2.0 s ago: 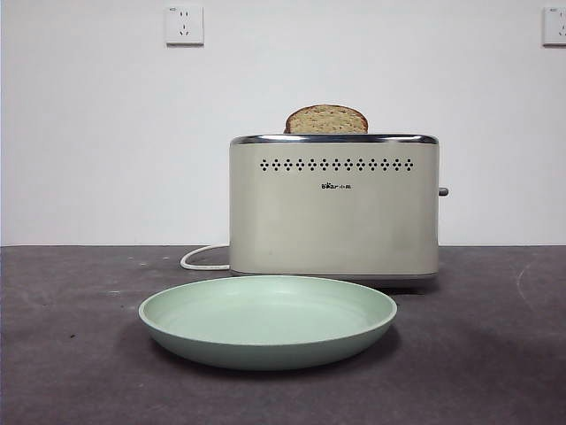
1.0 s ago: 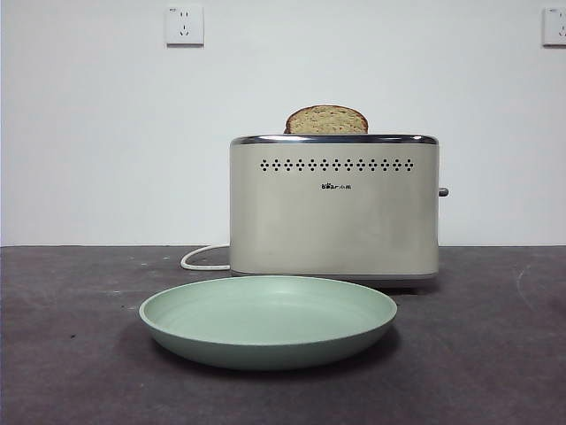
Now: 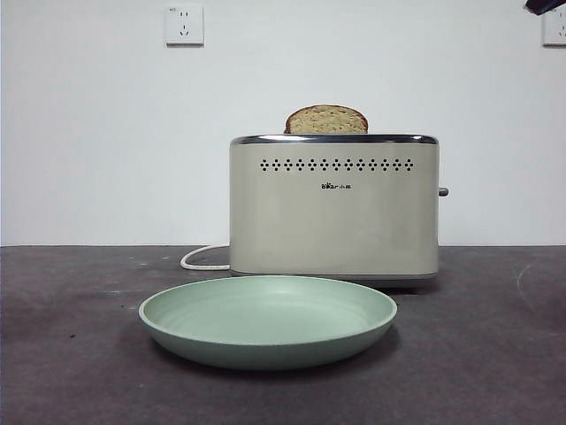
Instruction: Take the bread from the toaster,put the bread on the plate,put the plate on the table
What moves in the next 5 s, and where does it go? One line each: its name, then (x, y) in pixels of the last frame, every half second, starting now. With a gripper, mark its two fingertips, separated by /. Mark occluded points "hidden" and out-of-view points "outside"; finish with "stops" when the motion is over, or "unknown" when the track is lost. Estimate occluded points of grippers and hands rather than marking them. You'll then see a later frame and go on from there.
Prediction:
slice of bread: (326, 161) (326, 161) (326, 161) (326, 161) (326, 161) (326, 161) (326, 161) (326, 161) (325, 158) (326, 156) (318, 108)
left gripper: outside outside outside (88, 26)/(133, 8) (175, 72)/(220, 29) (245, 84)/(289, 47) (276, 111)/(323, 86) (291, 135)/(325, 118) (309, 124)/(314, 122) (309, 121)/(315, 119) (292, 75)/(297, 72)
right gripper: (526, 7)/(533, 12) (499, 0)/(549, 33) (490, 0)/(552, 41) (483, 1)/(545, 65) (479, 5)/(544, 69) (479, 5)/(544, 69) (479, 5)/(544, 69) (482, 8)/(547, 73) stops

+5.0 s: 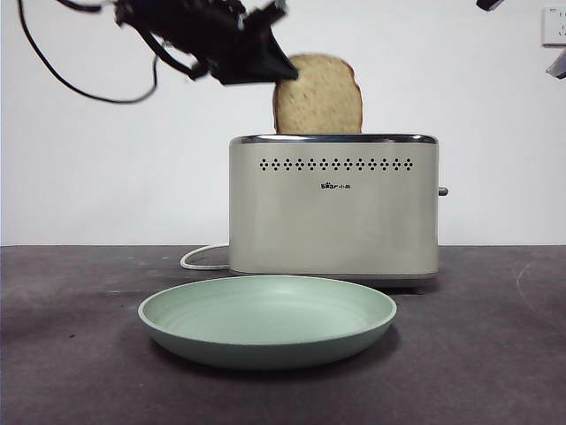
slice of bread: (318, 110) (289, 52) (217, 0) (125, 12) (36, 42) (0, 65) (0, 71) (32, 22) (58, 47) (87, 108) (102, 131)
light green plate: (268, 321) (268, 321) (268, 321) (268, 321) (268, 321) (268, 321) (250, 325) (226, 302) (122, 133) (112, 120) (114, 138)
left gripper: (294, 77)/(298, 74) (275, 48)/(279, 45) outside outside outside outside outside outside outside (58, 91)/(76, 79) (69, 104)/(119, 83)
right gripper: (484, 8)/(548, 73) (482, 9)/(546, 74) (467, 31)/(534, 92) (428, 107)/(500, 157) (379, 213)/(454, 251) (346, 288)/(408, 311) (346, 303)/(366, 308) (333, 274)/(343, 274) (247, 131)/(257, 132) (244, 110)/(253, 111) (245, 118)/(255, 119)

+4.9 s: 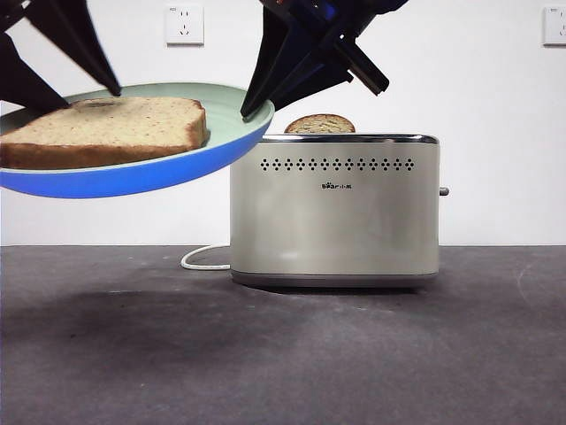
slice of bread: (103, 132) (102, 127) (177, 141) (297, 180) (300, 260) (296, 304) (297, 310) (301, 315) stops
light green plate: (113, 139) (119, 136) (181, 150) (302, 185) (302, 263) (297, 306) (298, 313) (303, 319) stops
left gripper: (73, 109)/(119, 93) (57, 87)/(117, 44) outside outside outside outside outside outside outside outside outside
right gripper: (245, 117)/(255, 118) (248, 122)/(257, 122) (300, 142)/(310, 142) (389, 171)/(396, 172) (389, 241)/(397, 241) (385, 281)/(393, 282) (385, 292)/(399, 294) (381, 297)/(419, 304) (380, 245)/(438, 261) (397, 83)/(455, 118) outside

